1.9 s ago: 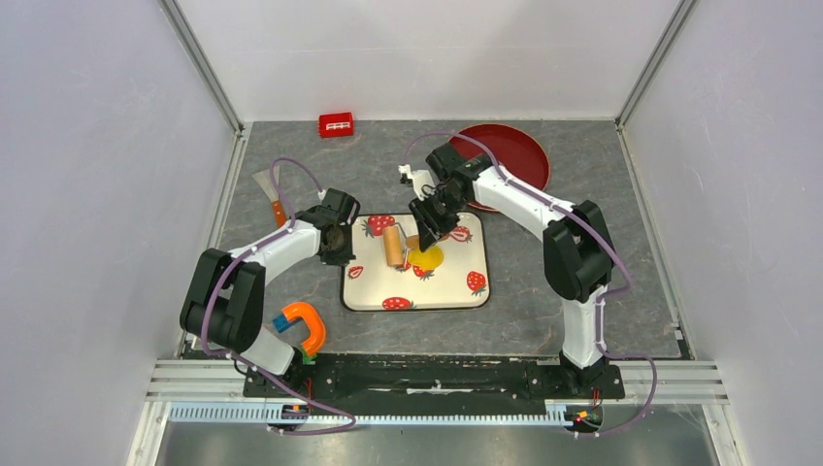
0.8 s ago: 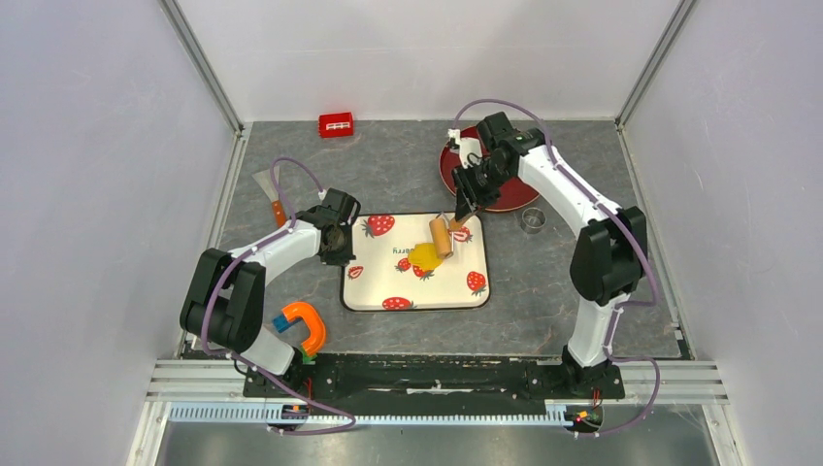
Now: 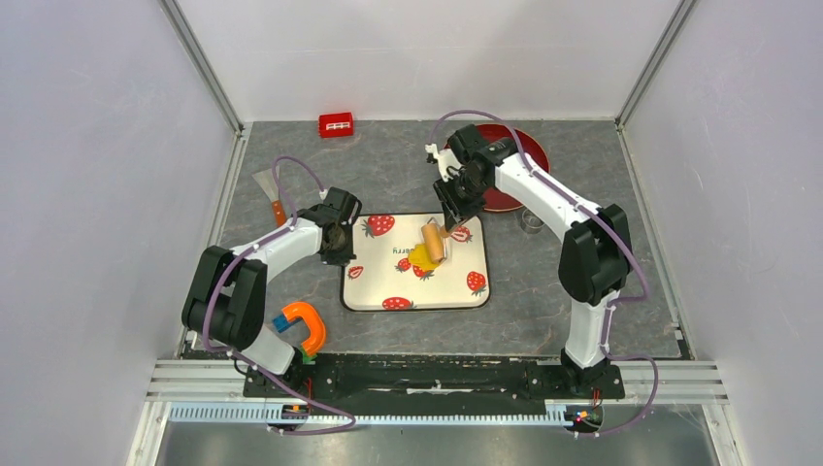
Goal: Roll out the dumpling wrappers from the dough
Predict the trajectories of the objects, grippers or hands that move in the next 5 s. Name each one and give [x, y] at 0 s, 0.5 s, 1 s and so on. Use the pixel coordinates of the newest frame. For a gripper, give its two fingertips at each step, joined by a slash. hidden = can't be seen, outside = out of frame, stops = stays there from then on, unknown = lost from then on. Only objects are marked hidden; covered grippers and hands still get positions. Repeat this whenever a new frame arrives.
wooden dough roller: [449, 232] [453, 234] [456, 234] [458, 235] [460, 235] [464, 230] [465, 221] [454, 227] [450, 228] [437, 230] [415, 233]
robot's right gripper: [451, 228]/[459, 225] [457, 233]/[465, 229] [462, 234]/[471, 231] [464, 236]/[474, 233] [465, 235]/[475, 232] [475, 231]/[484, 227] [458, 203]/[467, 200] [450, 222]/[458, 218] [449, 224]/[457, 221] [441, 227]/[448, 224] [416, 227]/[423, 223]

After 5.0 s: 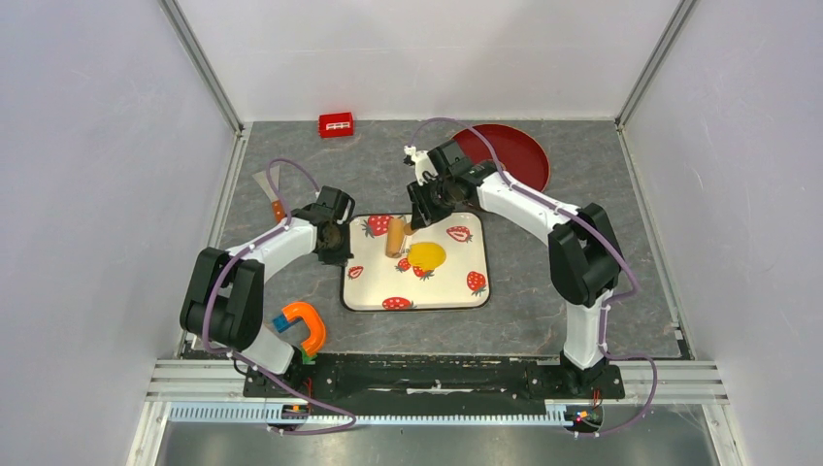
white strawberry-patterned tray: [415, 261] [415, 261] [415, 261] [415, 261] [415, 261] [415, 261] [436, 263] [450, 270] [456, 272] stops
yellow dough: [427, 256] [427, 256] [427, 256] [427, 256] [427, 256] [427, 256] [445, 258] [462, 264] stops
wooden dough roller: [413, 233] [462, 234] [512, 236] [528, 258] [531, 275] [531, 275] [546, 276] [561, 282] [566, 285] stops
metal ring cutter: hidden hidden [531, 220] [531, 220] [531, 220] [531, 220] [531, 220] [532, 219] [532, 218] [524, 221] [495, 236]
robot's left gripper: [345, 264]/[345, 264] [345, 264]/[345, 264] [345, 264]/[345, 264] [346, 264]/[346, 264] [346, 264]/[346, 264] [346, 264]/[346, 264] [357, 266]/[357, 266] [381, 270]/[381, 270] stops
robot's right gripper: [416, 226]/[424, 222] [457, 203]/[465, 200] [516, 233]/[524, 234] [529, 260]/[538, 262] [534, 261]/[565, 268] [533, 238]/[566, 245] [530, 200]/[559, 207] [539, 216]/[552, 219] [541, 224]/[545, 225] [542, 214]/[542, 214] [510, 206]/[511, 206]

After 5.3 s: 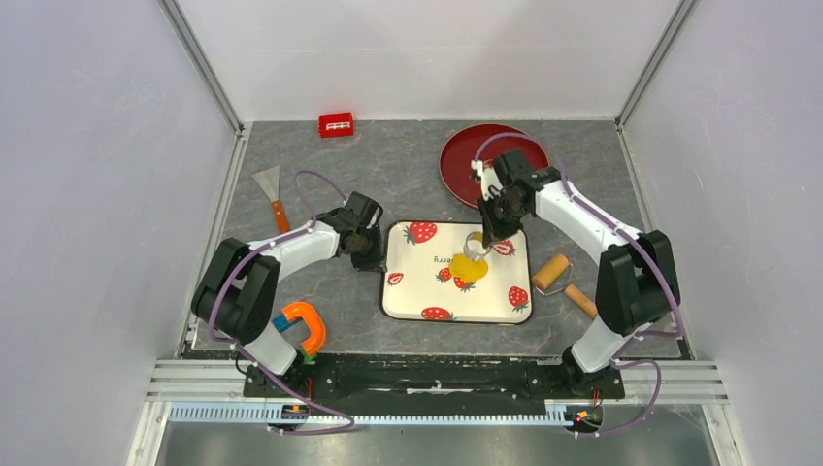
metal ring cutter: [476, 246] [473, 255] [473, 261] [473, 263] [473, 264] [472, 265] [466, 265] stops
robot's left gripper: [384, 269]/[384, 269] [385, 270]/[385, 270] [385, 270]/[385, 270] [385, 270]/[385, 270] [385, 270]/[385, 270] [385, 270]/[385, 270] [369, 280]/[383, 278] [380, 253]/[397, 251] [441, 266]/[452, 266] [451, 266]/[461, 266] [454, 262]/[460, 262]
robot's right gripper: [486, 244]/[487, 243] [483, 260]/[483, 260] [481, 259]/[482, 258] [482, 261]/[483, 261] [480, 262]/[481, 262] [478, 262]/[484, 260] [466, 248]/[486, 241] [467, 239]/[487, 234] [481, 258]/[494, 259] [477, 260]/[486, 261] [477, 262]/[483, 263]

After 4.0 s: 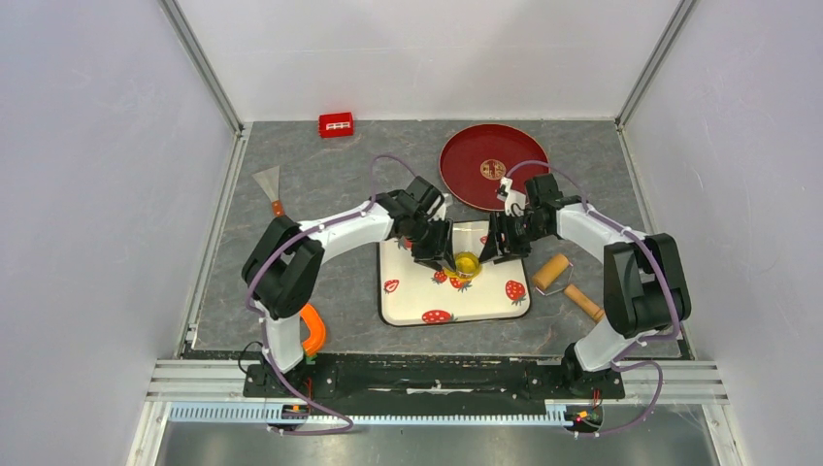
robot's right gripper: [480, 259]/[493, 260] [477, 260]/[486, 261] [477, 262]/[482, 263] [477, 262]/[477, 262] stops

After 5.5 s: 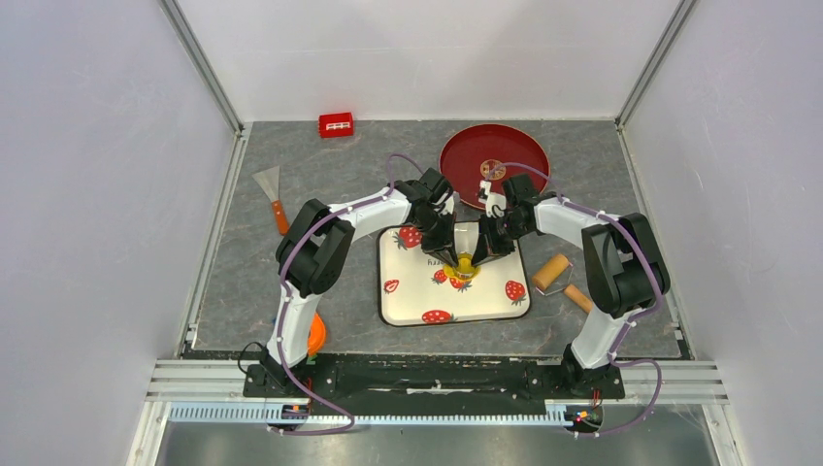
robot's left gripper: [456, 267]/[456, 267] [454, 266]/[456, 266] [448, 264]/[454, 264] [444, 261]/[453, 261] [451, 259]/[459, 259] [454, 262]/[454, 262] [455, 262]/[455, 262] [455, 264]/[455, 264] [451, 262]/[455, 262] [450, 244]/[459, 244] [434, 264]/[442, 261]
robot's right gripper: [474, 267]/[475, 267] [472, 264]/[474, 263] [470, 263]/[475, 262] [468, 259]/[476, 257] [470, 256]/[478, 255] [474, 261]/[475, 261] [475, 262]/[475, 262] [476, 264]/[476, 264] [471, 265]/[483, 262] [466, 248]/[488, 245] [489, 252]/[503, 254]

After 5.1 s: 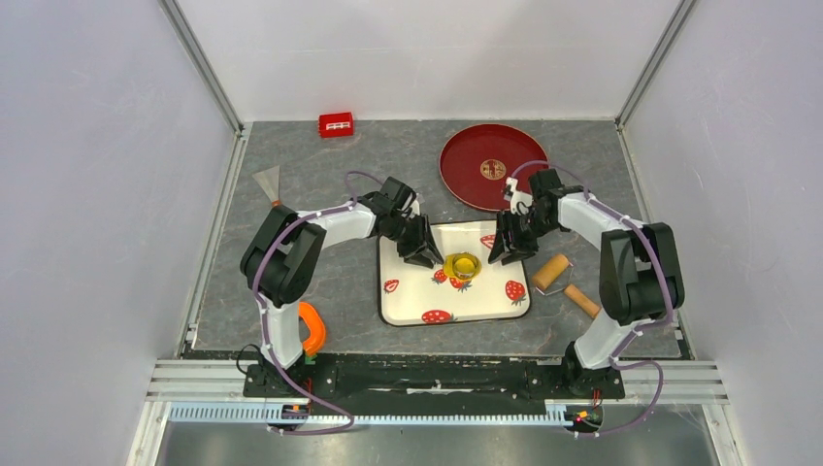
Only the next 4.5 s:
robot's left gripper: [435, 265]/[442, 261] [410, 266]/[418, 262] [376, 270]/[386, 266] [383, 277]/[384, 277] stops
robot's right gripper: [490, 260]/[501, 262] [483, 262]/[490, 264] [477, 264]/[481, 265] [478, 265]/[479, 265] [482, 258]/[482, 258] [484, 247]/[484, 247] [478, 233]/[478, 233] [454, 229]/[454, 229] [437, 243]/[437, 243] [444, 255]/[445, 255]

